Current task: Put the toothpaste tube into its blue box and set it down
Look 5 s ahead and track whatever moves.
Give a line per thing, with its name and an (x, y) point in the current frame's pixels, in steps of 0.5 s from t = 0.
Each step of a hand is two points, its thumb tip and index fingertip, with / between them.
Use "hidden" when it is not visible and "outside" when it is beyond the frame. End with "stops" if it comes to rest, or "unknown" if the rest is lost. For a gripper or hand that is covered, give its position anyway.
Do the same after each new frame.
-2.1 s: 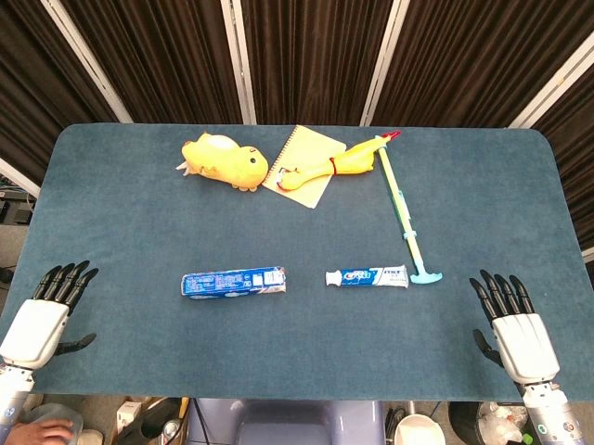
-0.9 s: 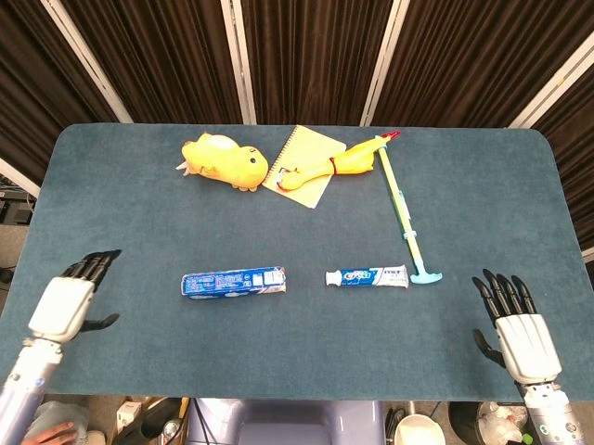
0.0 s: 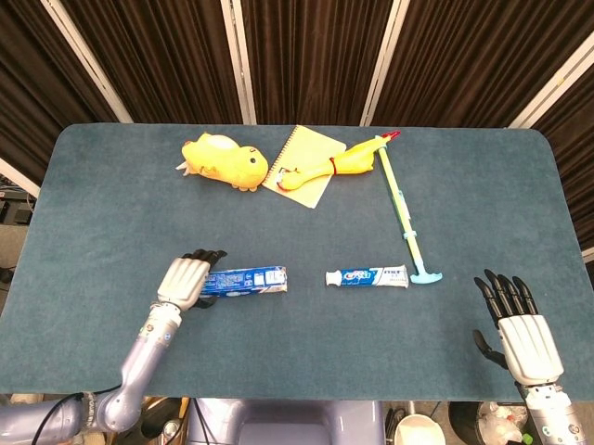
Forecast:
blue toothpaste box: (236, 282) (236, 284) (229, 279) (217, 271) (198, 257) (185, 245) (181, 241) (182, 241) (199, 241) (230, 236) (260, 234)
blue and white toothpaste tube: (368, 276) (368, 276) (368, 276) (368, 276) (368, 276) (368, 276) (368, 277) (367, 280) (369, 264) (379, 226) (389, 200)
left robot hand: (214, 300)/(227, 253) (229, 300)/(238, 266) (224, 295)/(231, 263) (209, 288)/(216, 258) (188, 273)/(195, 244) (176, 261)/(182, 232) (172, 257)/(178, 227) (174, 257)/(179, 228) (190, 257)/(195, 227) (220, 253)/(227, 223) (252, 249)/(259, 221)
right robot hand: (474, 330)/(475, 277) (474, 330)/(475, 277) (474, 330)/(474, 277) (471, 327)/(469, 274) (443, 309)/(436, 259) (405, 294)/(392, 254) (384, 288)/(371, 259) (385, 290)/(376, 266) (389, 274)/(381, 251) (400, 236)/(392, 212) (412, 208)/(403, 185)
human hand: outside outside outside (28, 433)/(58, 436) (20, 428)/(50, 429) (12, 422)/(47, 421) (6, 417)/(41, 417) (3, 412)/(30, 416) (6, 411)/(36, 416) (8, 410)/(39, 415) (11, 410)/(38, 416)

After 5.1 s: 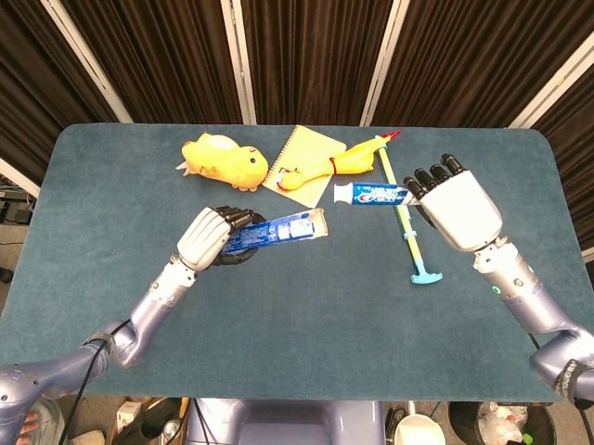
blue toothpaste box: (266, 234) (263, 230) (263, 228) (275, 230) (282, 231) (285, 234) (290, 236) (297, 232) (315, 234) (331, 235) (342, 235)
blue and white toothpaste tube: (391, 195) (390, 204) (385, 210) (386, 213) (383, 218) (382, 217) (379, 216) (375, 217) (376, 220) (380, 221) (387, 219)
left robot hand: (258, 248)/(265, 221) (255, 245)/(263, 218) (255, 243)/(263, 215) (266, 244)/(274, 216) (274, 245)/(283, 217) (277, 248)/(286, 220) (282, 250)/(290, 222) (289, 248)/(297, 218) (304, 249)/(314, 219) (320, 250)/(329, 221) (332, 250)/(342, 221)
right robot hand: (414, 203)/(405, 180) (413, 211)/(399, 190) (409, 217)/(394, 197) (409, 220)/(394, 200) (406, 223)/(390, 204) (406, 222)/(390, 201) (404, 221)/(390, 201) (400, 223)/(387, 206) (399, 226)/(386, 210) (403, 228)/(389, 211) (409, 228)/(394, 210)
human hand: (11, 410)/(38, 416) (9, 403)/(33, 405) (9, 401)/(34, 404) (10, 403)/(34, 405) (17, 404)/(38, 409) (25, 402)/(43, 412) outside outside outside outside outside

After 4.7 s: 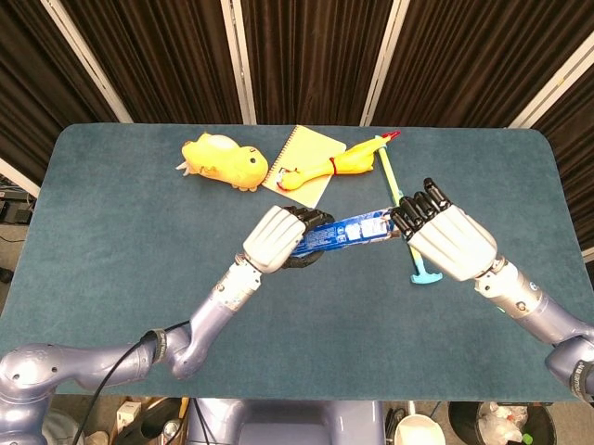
blue toothpaste box: (335, 235) (347, 235) (354, 231) (353, 227) (351, 223) (350, 222) (350, 222) (344, 217) (317, 223) (316, 228) (319, 236)
blue and white toothpaste tube: (382, 221) (390, 218) (402, 210) (407, 200) (406, 197) (401, 206) (400, 209) (387, 201) (345, 211) (349, 214) (349, 231)
left robot hand: (325, 250)/(334, 221) (337, 250)/(347, 221) (348, 246)/(355, 217) (348, 242)/(355, 212) (347, 239)/(352, 209) (346, 238)/(351, 207) (348, 239)/(352, 207) (340, 236)/(340, 203) (313, 244)/(307, 210) (311, 249)/(305, 217) (314, 255)/(310, 222)
right robot hand: (405, 228)/(391, 211) (411, 228)/(396, 209) (418, 224)/(403, 198) (430, 213)/(402, 177) (441, 205)/(412, 168) (455, 201)/(428, 164) (459, 198)/(432, 161) (484, 192)/(459, 146) (482, 190)/(463, 142) (479, 193)/(459, 146) (480, 192)/(460, 146)

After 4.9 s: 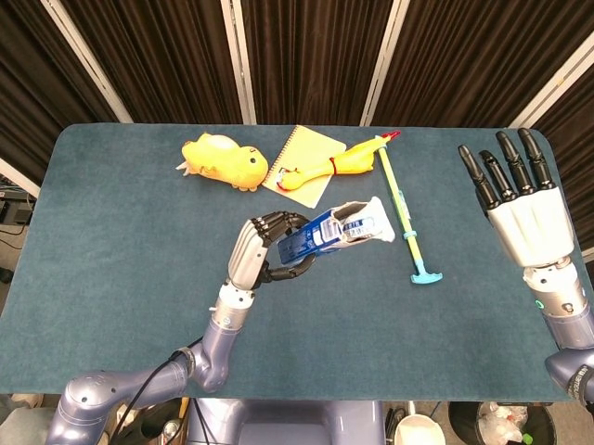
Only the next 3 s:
blue toothpaste box: (318, 235) (320, 240) (319, 243) (303, 248) (257, 266) (243, 288) (243, 288)
blue and white toothpaste tube: (350, 228) (345, 241) (343, 248) hidden hidden hidden hidden
left robot hand: (315, 254)/(309, 222) (313, 259)/(313, 224) (311, 262)/(312, 228) (295, 266)/(295, 237) (249, 282)/(254, 254) (222, 297)/(235, 253) (171, 292)/(177, 239)
right robot hand: (480, 192)/(460, 146) (479, 192)/(459, 147) (475, 193)/(455, 149) (472, 197)/(451, 154) (463, 209)/(443, 167) (457, 231)/(438, 190) (463, 271)/(446, 230)

